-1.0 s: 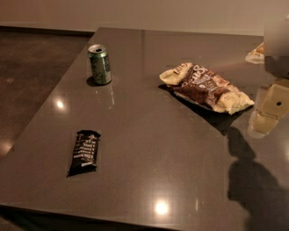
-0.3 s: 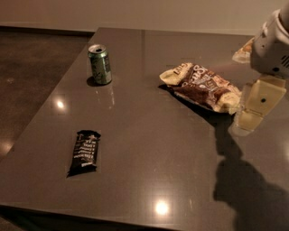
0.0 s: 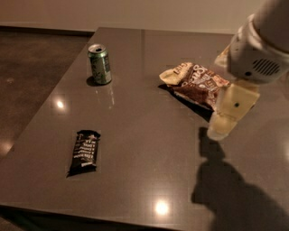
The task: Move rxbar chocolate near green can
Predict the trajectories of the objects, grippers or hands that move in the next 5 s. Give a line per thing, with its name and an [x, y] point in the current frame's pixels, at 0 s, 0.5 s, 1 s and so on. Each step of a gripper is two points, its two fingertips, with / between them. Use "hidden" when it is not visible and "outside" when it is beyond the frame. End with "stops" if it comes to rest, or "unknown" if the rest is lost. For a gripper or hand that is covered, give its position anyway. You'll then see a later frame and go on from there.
black rxbar chocolate bar: [85, 153] [85, 153] [85, 153] [85, 153] [85, 153] [85, 153] [91, 144] [98, 132] [99, 122] [91, 107] [90, 94]
robot gripper with yellow fingers: [214, 137]/[216, 62] [170, 160]/[183, 84] [129, 180]/[147, 105] [87, 188]/[108, 118] [62, 190]/[87, 124] [55, 182]/[78, 133] [75, 159]/[86, 139] [91, 141]/[95, 135] [95, 129]/[97, 125] [86, 113]/[89, 109] [85, 100]/[88, 96]

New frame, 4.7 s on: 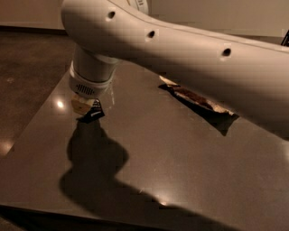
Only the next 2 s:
black rxbar chocolate bar: [89, 102] [91, 90] [95, 88] [97, 91] [96, 99]
robot gripper with yellow fingers: [84, 108]/[86, 104] [86, 96]/[89, 92] [90, 93]/[92, 89] [89, 98]/[95, 86] [79, 113]/[96, 75]

